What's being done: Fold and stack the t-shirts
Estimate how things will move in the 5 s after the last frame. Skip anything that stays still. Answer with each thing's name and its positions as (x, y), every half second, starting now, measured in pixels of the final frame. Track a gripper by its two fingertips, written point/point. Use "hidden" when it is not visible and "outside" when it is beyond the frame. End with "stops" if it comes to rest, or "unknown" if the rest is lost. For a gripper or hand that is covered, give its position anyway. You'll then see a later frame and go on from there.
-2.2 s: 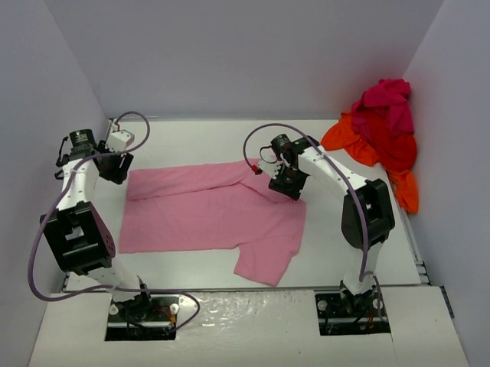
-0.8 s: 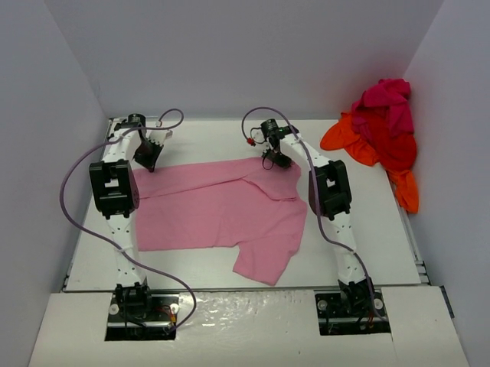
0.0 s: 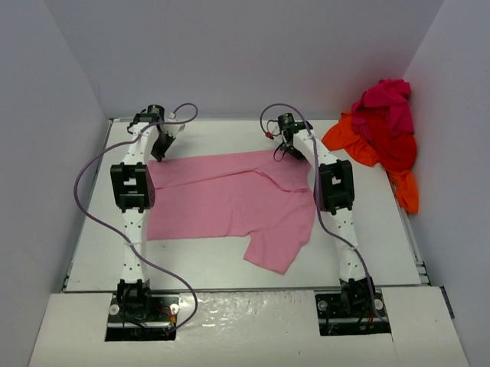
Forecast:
robot's left gripper: (160, 161)/(160, 161) (156, 149)/(167, 155) (149, 131)/(162, 138) (145, 184)/(155, 197) (144, 224)/(148, 239) (143, 227)/(146, 241) (143, 229)/(143, 229) (148, 227)/(148, 227) stops
robot's right gripper: (307, 159)/(307, 159) (308, 154)/(320, 138) (309, 144)/(325, 129) (340, 121)/(366, 110) (340, 140)/(366, 130) (342, 143)/(368, 133) (322, 177)/(340, 161) (298, 242)/(305, 223) (290, 262)/(294, 242) (285, 275)/(287, 256) (290, 271)/(291, 260)

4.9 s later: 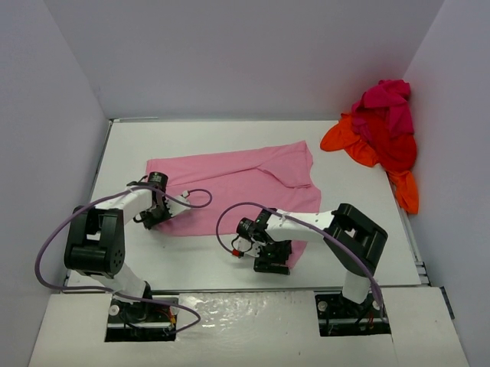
pink t-shirt: (238, 197) (240, 198) (237, 202) (231, 199) (229, 193) (229, 190) (228, 188) (227, 187) stops
robot's left gripper: (148, 226)/(148, 226) (148, 226)/(148, 226) (140, 226)/(140, 226) (135, 227)/(135, 227) (137, 201)/(137, 201) (146, 187)/(146, 187) (138, 178)/(146, 184) (128, 153)/(138, 159) (154, 170)/(154, 170) (161, 188)/(161, 188) (154, 192)/(154, 192)
robot's right gripper: (288, 275)/(290, 258) (293, 259)/(293, 259) (286, 255)/(286, 255) (288, 237)/(288, 237) (297, 190)/(297, 190) (288, 171)/(288, 171) (286, 164)/(288, 160) (293, 149)/(298, 142) (288, 169)/(288, 169) (282, 191)/(282, 191) (294, 192)/(294, 192)

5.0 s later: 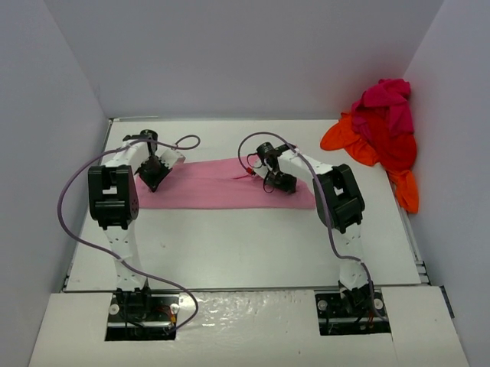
pink t-shirt: (227, 183) (230, 185) (235, 187) (235, 187) (233, 186) (232, 186) (232, 186) (230, 185) (230, 185) (233, 186) (239, 189)
robot's left gripper: (154, 192)/(154, 192) (162, 210)/(162, 210) (199, 238)/(199, 238) (201, 197)/(201, 197) (176, 200)/(176, 200) (154, 200)/(154, 200) (149, 211)/(149, 211) (163, 233)/(163, 233) (169, 204)/(169, 204) (177, 217)/(177, 217) (180, 234)/(180, 234)
robot's right gripper: (293, 194)/(293, 194) (298, 164)/(298, 164) (301, 157)/(301, 157) (302, 151)/(306, 144) (315, 147)/(315, 147) (294, 193)/(294, 193) (280, 185)/(280, 185) (276, 179)/(276, 179) (283, 187)/(283, 187) (295, 167)/(295, 166) (294, 164)/(295, 164)

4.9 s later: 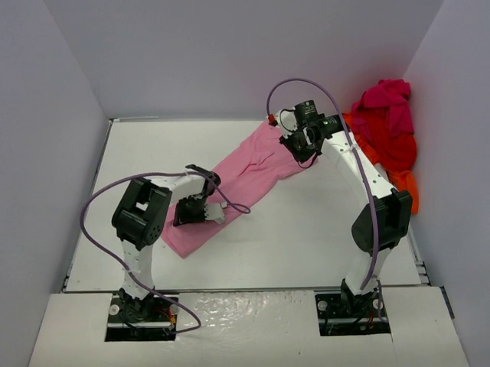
pink t-shirt: (237, 187) (248, 197) (268, 197) (271, 196) (272, 196) (272, 196) (272, 196) (272, 196) (272, 196) (271, 200) (266, 210)
robot's left gripper: (177, 227)/(177, 227) (208, 245)/(208, 245) (262, 238)/(262, 238) (235, 203)/(235, 203) (242, 222)/(239, 243) (247, 236)/(246, 257) (249, 256)/(248, 276) (255, 261)/(254, 279) (257, 260)/(257, 269) (258, 265)/(258, 266) (243, 277)/(242, 277)
robot's right gripper: (295, 161)/(296, 160) (292, 169)/(292, 169) (293, 175)/(293, 175) (314, 150)/(314, 150) (335, 155)/(353, 145) (343, 160)/(363, 151) (346, 160)/(365, 152) (346, 162)/(366, 155) (343, 168)/(363, 160) (342, 173)/(362, 165) (291, 177)/(299, 172)

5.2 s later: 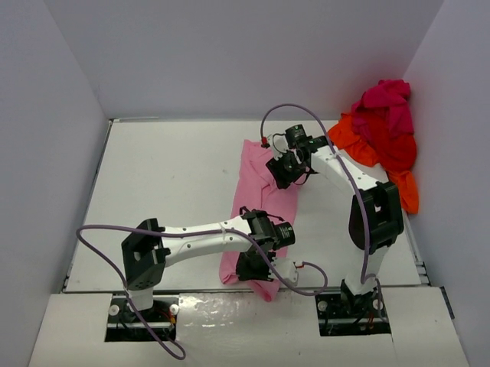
robot's left gripper: (242, 279)/(242, 280) (244, 281)/(244, 282) (251, 253)/(250, 254) (253, 236)/(253, 237) (260, 230)/(259, 231) (264, 225)/(264, 226) (256, 232)/(256, 232) (256, 232)/(256, 232) (255, 228)/(255, 229) (266, 215)/(266, 216) (264, 204)/(264, 205)
robot's right gripper: (279, 188)/(285, 182) (274, 227)/(278, 220) (273, 235)/(276, 228) (273, 239)/(275, 231) (273, 209)/(277, 201) (278, 178)/(284, 171) (299, 172)/(305, 168) (328, 141)/(337, 138) (343, 114)/(356, 111) (340, 124)/(353, 121) (338, 126)/(351, 123)

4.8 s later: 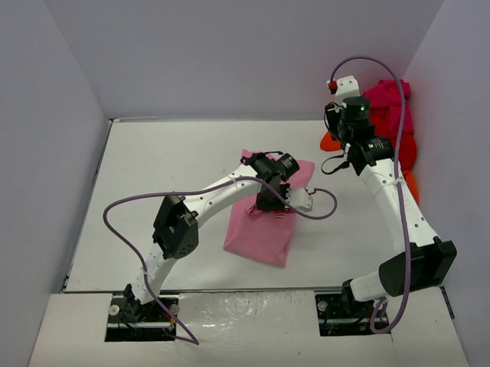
pink t-shirt: (267, 209) (267, 207) (267, 206) (267, 206) (268, 206) (268, 206) (265, 212) (259, 221) (258, 221) (259, 218) (259, 216)
robot's left gripper: (266, 209)/(266, 210) (259, 193)/(259, 212) (249, 177)/(252, 201) (240, 230)/(237, 254) (248, 243)/(243, 267) (250, 246)/(248, 260) (250, 252)/(250, 252) (235, 262)/(235, 262) (240, 246)/(240, 246) (242, 240)/(242, 240) (246, 224)/(246, 224)
robot's right gripper: (339, 125)/(352, 121) (338, 128)/(350, 125) (340, 128)/(353, 124) (349, 124)/(367, 120) (344, 127)/(355, 124) (307, 163)/(311, 161) (292, 187)/(296, 184) (280, 218)/(282, 215) (279, 218)/(281, 214) (278, 190)/(281, 186) (289, 176)/(293, 173)

